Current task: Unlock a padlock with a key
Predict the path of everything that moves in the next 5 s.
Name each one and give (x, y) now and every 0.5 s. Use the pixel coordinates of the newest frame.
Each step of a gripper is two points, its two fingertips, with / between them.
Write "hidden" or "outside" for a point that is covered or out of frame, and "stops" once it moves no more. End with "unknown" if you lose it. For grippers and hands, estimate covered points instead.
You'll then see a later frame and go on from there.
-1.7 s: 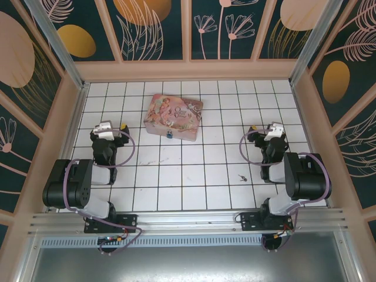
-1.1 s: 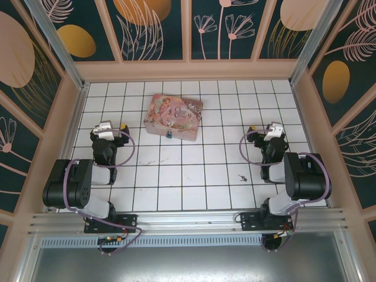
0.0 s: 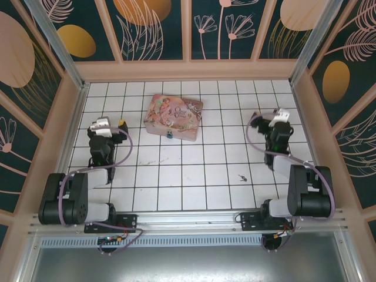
pink illustrated tin box: (173, 118) (173, 118) (174, 118) (175, 118) (179, 122) (184, 128) stops
small blue padlock: (169, 135) (169, 135) (170, 135) (171, 135) (177, 141) (184, 147) stops
robot's left gripper: (97, 122)/(119, 118) (102, 97)/(122, 92) (126, 102)/(141, 95) (147, 105)/(160, 99) (156, 116)/(169, 110) (156, 121)/(170, 115) (153, 118)/(165, 109) stops
robot's right gripper: (260, 112)/(280, 116) (248, 104)/(262, 112) (213, 105)/(225, 113) (203, 110)/(214, 117) (198, 114)/(208, 120) (205, 121)/(219, 128) (227, 153)/(242, 159) (234, 167)/(248, 173) (224, 174)/(235, 178) (220, 175)/(231, 177) (221, 178)/(231, 180)

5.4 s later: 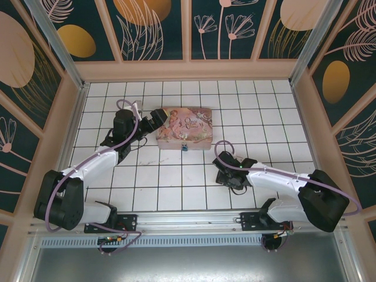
small metal key: hidden hidden (227, 189) (225, 187) (211, 174) hidden hidden hidden hidden hidden (171, 112)
robot's left gripper: (154, 119)/(166, 111) (155, 119)/(166, 111) (155, 119)/(166, 111) (155, 120)/(166, 112) (156, 123)/(167, 114) (162, 119)/(168, 108) (169, 114)/(168, 100) (172, 109)/(165, 94) (173, 110)/(165, 96) stops
robot's right gripper: (221, 178)/(232, 180) (224, 180)/(233, 182) (224, 180)/(227, 181) (224, 180)/(225, 180) (208, 159)/(208, 159) (199, 128)/(200, 128) (189, 104)/(189, 104) (182, 99)/(182, 99) (173, 97)/(173, 97) (170, 102)/(170, 102) (173, 104)/(173, 104)

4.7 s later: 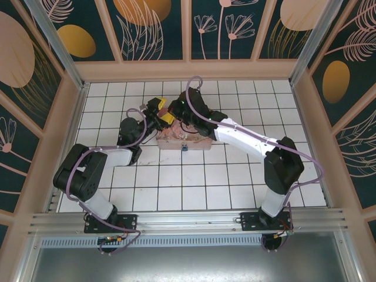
robot's left gripper: (173, 109)/(165, 97) (172, 109)/(166, 99) (172, 109)/(166, 100) (171, 108)/(167, 102) (170, 108)/(168, 103) (170, 107)/(169, 106) (170, 108)/(170, 108) (172, 103)/(171, 103) (172, 100)/(172, 100) (169, 98)/(169, 98) (169, 98)/(169, 98)
robot's right gripper: (171, 104)/(171, 104) (174, 106)/(174, 106) (177, 105)/(177, 105) (178, 106)/(178, 106) (178, 105)/(178, 105) (178, 105)/(178, 105) (178, 105)/(178, 105) (193, 114)/(198, 118) (188, 108)/(191, 110) (179, 104)/(182, 106) (175, 102)/(176, 104)

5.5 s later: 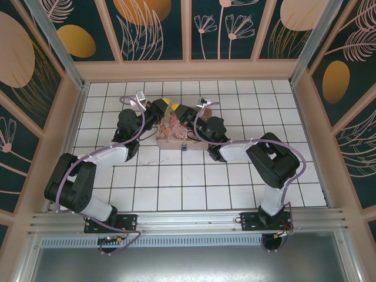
small metal key: (170, 106) (170, 106) (170, 106) (169, 105) (168, 106) (169, 106) (186, 106) (193, 110) (195, 113) (196, 115) (194, 116)
robot's left gripper: (169, 98)/(169, 98) (169, 98)/(169, 98) (168, 97)/(168, 97) (167, 97)/(167, 97) (166, 99)/(166, 98) (166, 99)/(166, 98) (157, 106)/(164, 98) (162, 138)/(173, 136) (172, 151)/(184, 152) (175, 148)/(185, 149) (177, 149)/(187, 152)
robot's right gripper: (174, 103)/(175, 105) (173, 104)/(174, 105) (173, 103)/(174, 104) (172, 104)/(173, 105) (173, 105)/(173, 105) (174, 104)/(174, 104) (190, 105)/(191, 105) (199, 110)/(199, 111) (202, 115)/(202, 115) (199, 115)/(199, 115) (198, 115)/(198, 115)

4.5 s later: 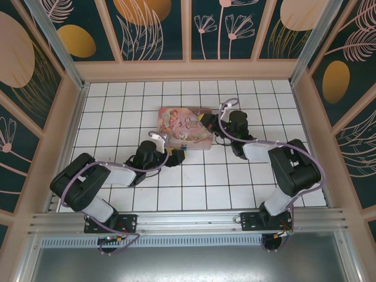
small blue padlock: (184, 147) (184, 147) (184, 147) (185, 146) (187, 145) (186, 143) (188, 142) (191, 142) stops
small metal key: (196, 115) (194, 117) (195, 119) (195, 121) stops
robot's left gripper: (174, 148)/(185, 149) (177, 149)/(187, 151) (178, 149)/(188, 152) (180, 148)/(190, 150) (183, 145)/(193, 148) (184, 143)/(194, 146) (184, 141)/(195, 143) (190, 141)/(200, 144) stops

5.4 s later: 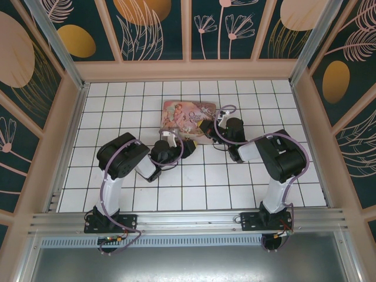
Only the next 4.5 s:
pink illustrated tin box: (188, 122) (188, 122) (188, 122) (188, 121) (194, 121) (203, 122) (208, 124) stops
small blue padlock: (190, 141) (190, 141) (189, 140) (188, 139) (193, 139) (198, 140) (200, 142) stops
small metal key: (195, 123) (195, 123) (195, 123) (194, 121) (197, 118) (207, 143) (209, 155) (209, 153) (209, 153) (206, 151)
robot's left gripper: (191, 141)/(196, 140) (192, 140)/(195, 140) (192, 140)/(194, 139) (192, 139)/(193, 139) (196, 139)/(197, 139) (199, 140)/(200, 139) (200, 143)/(202, 142) stops
robot's right gripper: (198, 122)/(199, 122) (198, 122)/(198, 122) (198, 122)/(198, 122) (198, 120)/(198, 120) (202, 115)/(202, 115) (213, 140)/(213, 140) (212, 153)/(212, 153) (214, 150)/(214, 150) (211, 151)/(211, 151) (208, 148)/(208, 148)

